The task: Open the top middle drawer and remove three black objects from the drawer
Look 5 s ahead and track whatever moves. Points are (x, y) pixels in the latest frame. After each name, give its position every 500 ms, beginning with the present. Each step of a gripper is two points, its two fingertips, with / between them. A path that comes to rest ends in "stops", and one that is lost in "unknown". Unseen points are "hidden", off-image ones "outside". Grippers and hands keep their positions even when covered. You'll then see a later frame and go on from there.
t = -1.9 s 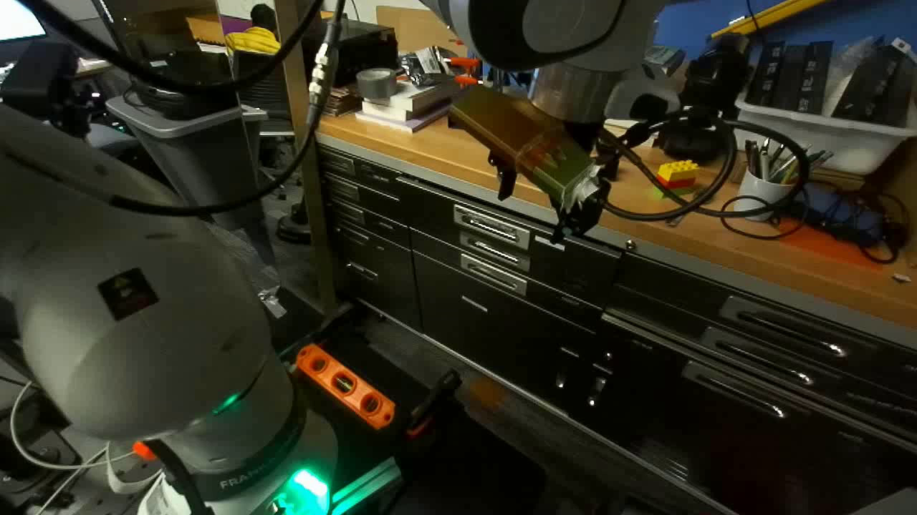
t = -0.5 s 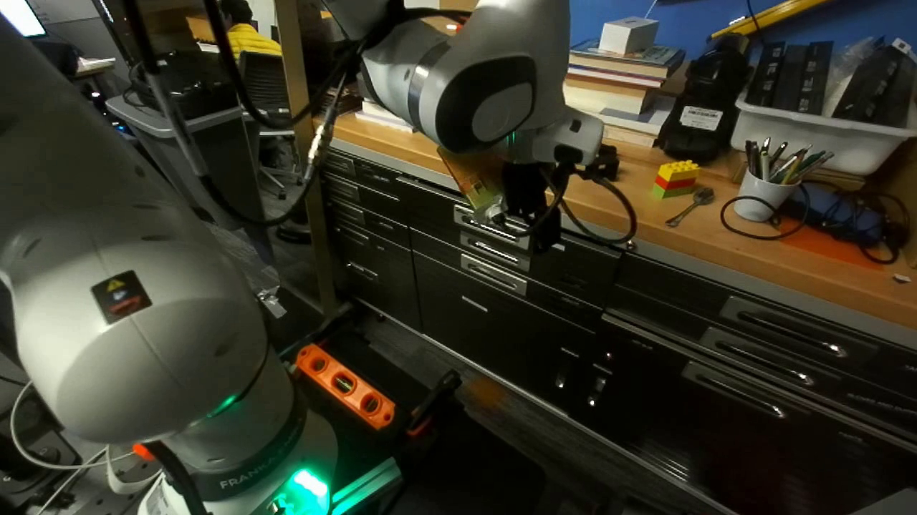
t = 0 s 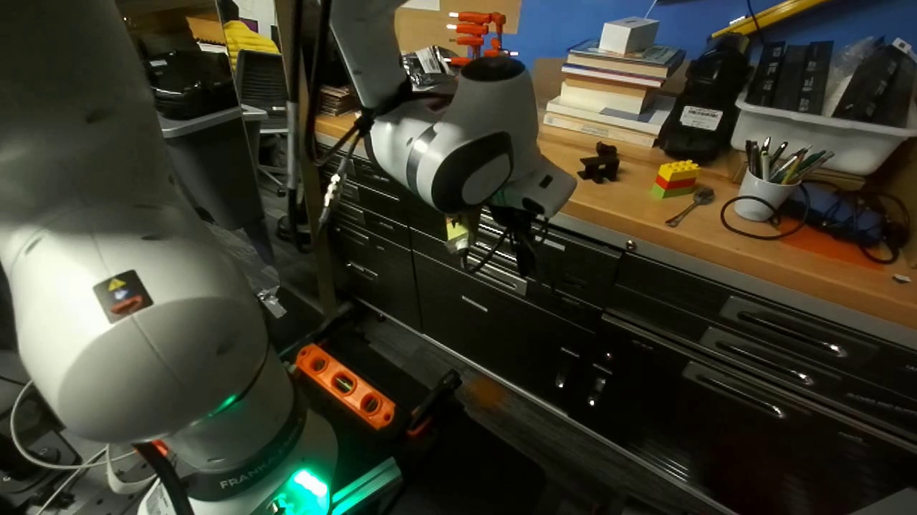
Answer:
gripper: (527, 273)/(516, 235) (506, 279)/(508, 242) (506, 264)/(512, 228) (513, 259)/(518, 224) (512, 256)/(519, 221) (507, 256)/(520, 221) (507, 255)/(521, 220) (509, 255)/(523, 220) (508, 255)/(521, 219) (506, 255)/(518, 219) (503, 249)/(515, 213)

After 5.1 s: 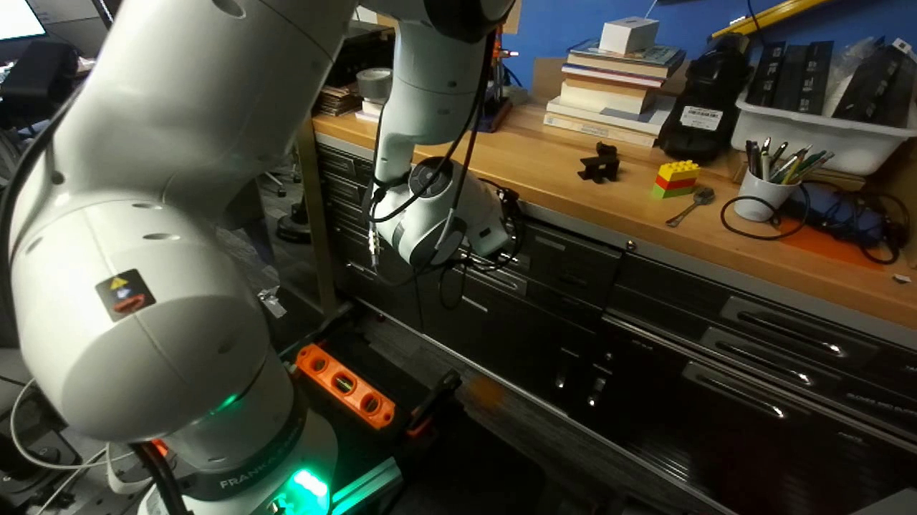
black drawer with silver handle: (503, 233) (503, 234) (497, 239) (488, 248) (477, 261) (464, 277) (458, 283) stops
flat black block: hidden hidden hidden hidden (431, 242) (411, 264) (402, 274) stops
gripper: (503, 250)/(514, 214) (504, 254)/(515, 219) (507, 272)/(515, 239) (512, 297)/(519, 266) (507, 334)/(510, 307) (501, 357)/(496, 343) (532, 290)/(515, 283) (519, 249)/(498, 234) (500, 254)/(477, 232) (487, 253)/(462, 231) (492, 252)/(466, 231)

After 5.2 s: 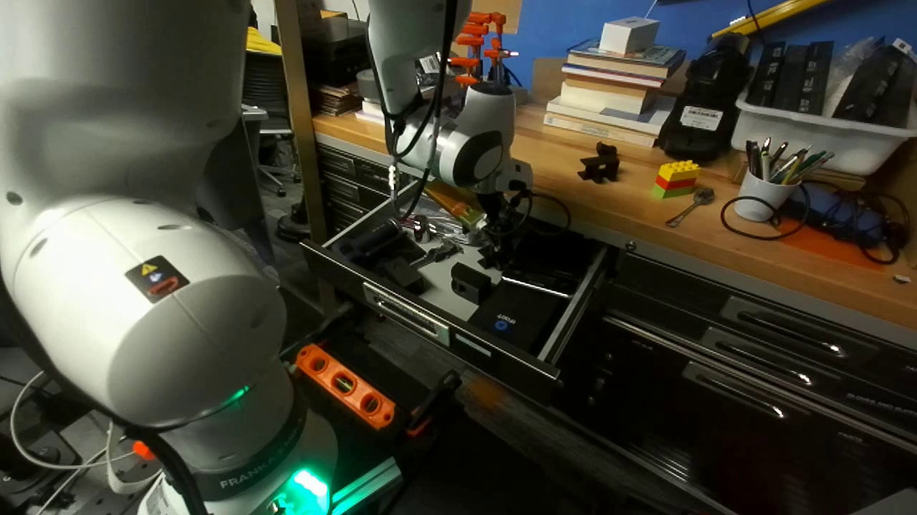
black angular bracket: (494, 257) (494, 256) (493, 255) (493, 255) (493, 253) (494, 248) (497, 227) (501, 169) (501, 151) (499, 146) (497, 144)
gripper: (493, 255)/(467, 234) (499, 256)/(473, 236) (502, 257)/(475, 237) (501, 259)/(479, 241) (499, 258)/(491, 252) (504, 256)/(498, 253) (502, 235)/(496, 233) (513, 174)/(507, 174) (507, 146)/(501, 146) (509, 152)/(503, 152) (514, 148)/(500, 148)

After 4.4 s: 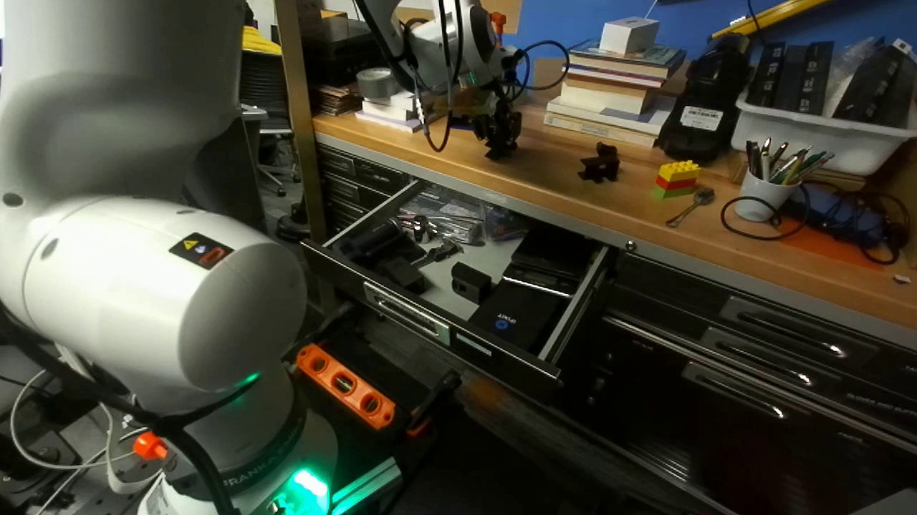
gripper: (509, 152)/(503, 151) (512, 149)/(501, 149) (522, 145)/(494, 145) (526, 136)/(494, 136) (531, 140)/(498, 140) (528, 183)/(496, 181) (516, 242)/(497, 231) (492, 273)/(490, 251) (475, 275)/(488, 249) (472, 285)/(492, 259) (465, 285)/(485, 259)

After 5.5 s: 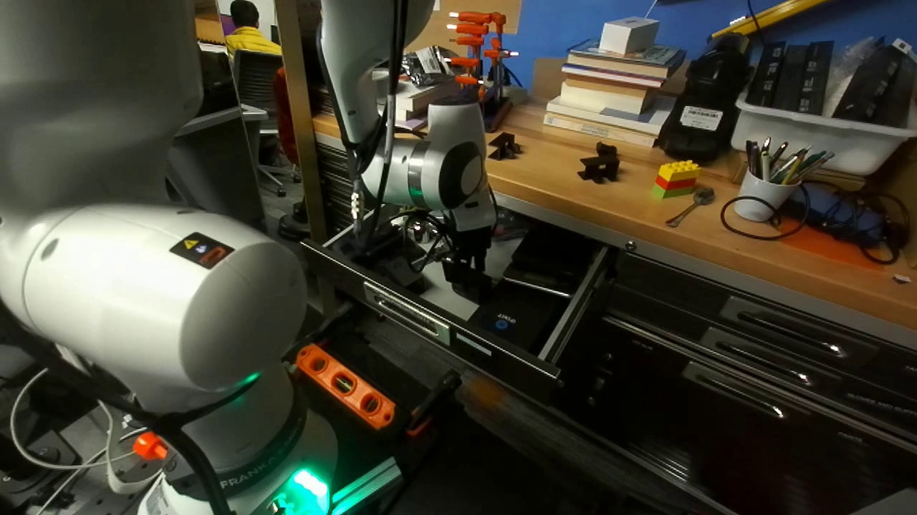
small black box: (471, 282) (472, 276) (480, 237) (508, 185) (543, 140) (544, 131) stops
gripper: (463, 291)/(479, 270) (466, 287)/(475, 273) (479, 248)/(481, 233) (514, 186)/(509, 175) (553, 146)/(540, 138) (554, 136)/(540, 130) (549, 132)/(534, 127) (556, 129)/(528, 123) (560, 123)/(531, 118) (576, 114)/(543, 113) (570, 142)/(542, 139)

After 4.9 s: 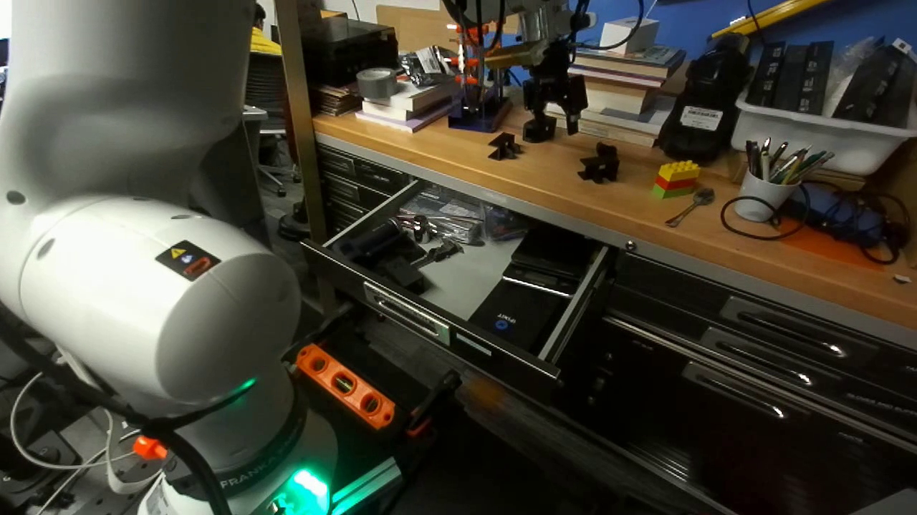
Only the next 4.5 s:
gripper: (574, 134)/(544, 132) (529, 201)/(515, 191) (466, 242)/(476, 228) (440, 259)/(466, 245) (418, 256)/(454, 247) (391, 262)/(429, 253) (378, 272)/(416, 263) (382, 275)/(419, 263) (384, 284)/(420, 271) (402, 290)/(418, 280)

